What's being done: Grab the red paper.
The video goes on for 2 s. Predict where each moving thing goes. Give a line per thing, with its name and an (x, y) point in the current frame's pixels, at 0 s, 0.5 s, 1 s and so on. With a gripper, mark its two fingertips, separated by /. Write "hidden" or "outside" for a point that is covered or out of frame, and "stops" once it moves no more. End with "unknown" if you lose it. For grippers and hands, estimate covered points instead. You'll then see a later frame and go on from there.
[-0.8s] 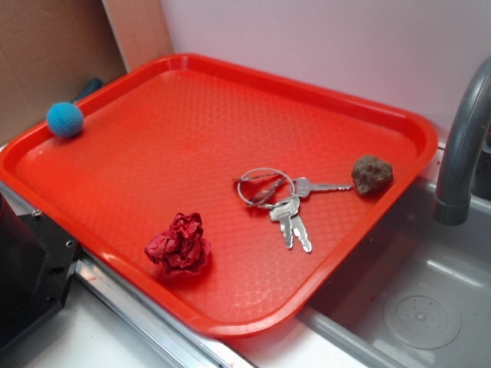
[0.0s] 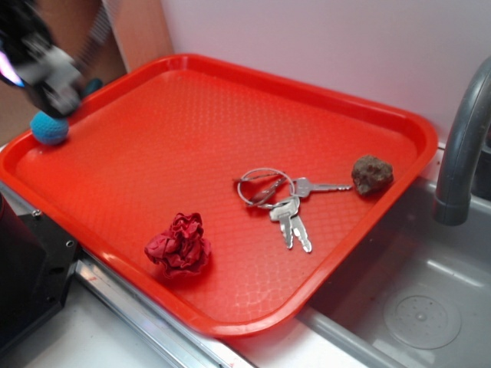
crumpled red paper: (179, 245) (180, 244) (180, 242) (164, 198) (155, 171)
robot's right gripper: (42, 73)/(77, 94) (164, 174)/(194, 211) (193, 228)/(208, 269) (194, 218)/(209, 256) (107, 72)/(138, 93)

